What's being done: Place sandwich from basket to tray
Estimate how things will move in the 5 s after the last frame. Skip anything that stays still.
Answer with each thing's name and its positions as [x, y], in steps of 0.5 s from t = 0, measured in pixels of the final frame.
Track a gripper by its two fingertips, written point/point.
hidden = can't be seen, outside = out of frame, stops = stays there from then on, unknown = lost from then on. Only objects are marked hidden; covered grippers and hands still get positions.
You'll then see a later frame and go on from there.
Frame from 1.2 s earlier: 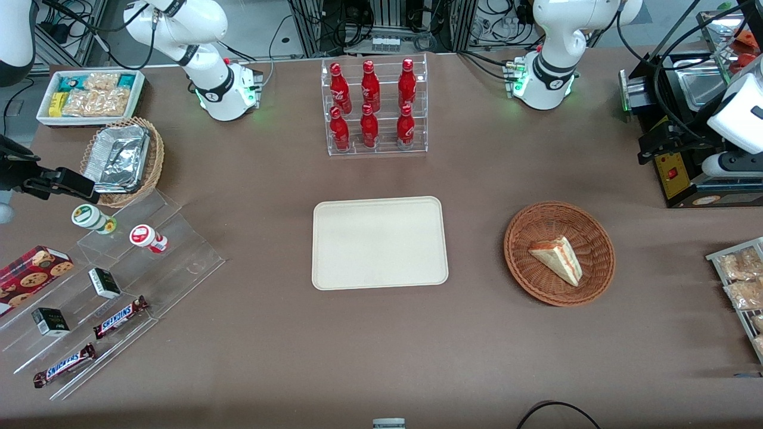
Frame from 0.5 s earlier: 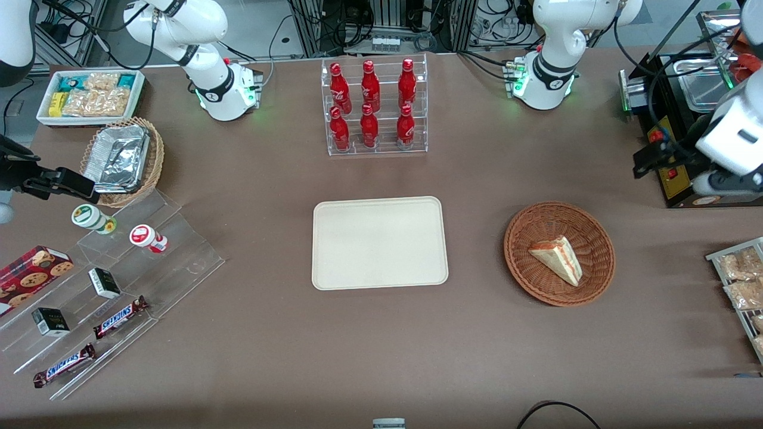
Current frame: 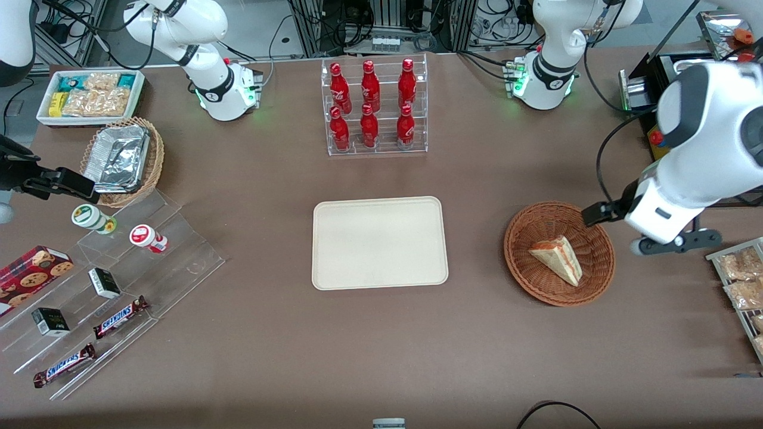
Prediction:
triangular sandwich: [557, 259] [557, 259] [557, 259] [557, 259] [557, 260] [557, 260] [527, 256] [455, 249] [416, 245] [385, 241] [380, 237]
gripper: [589, 222]/[632, 216] [569, 246]/[604, 232] [557, 251]/[586, 234] [550, 254]/[576, 237] [550, 256]/[569, 243] [559, 255]/[567, 249] [530, 243]/[535, 241] [449, 232]/[455, 231] [404, 234]/[410, 234] [383, 227]/[388, 227] [379, 225]/[385, 225]

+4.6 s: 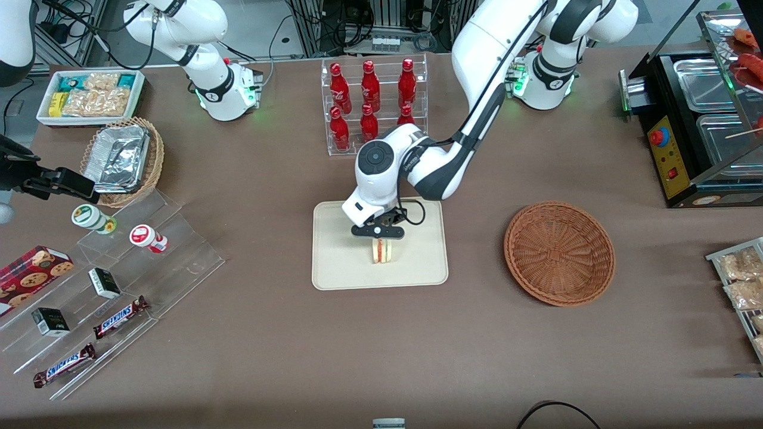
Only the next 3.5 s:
gripper: [380, 225]/[385, 225] [379, 225]/[387, 225] [362, 224]/[392, 225] [390, 225]/[426, 217] [463, 225]/[503, 213] [548, 220]/[592, 210] [625, 189]/[674, 186] [654, 165]/[703, 165]

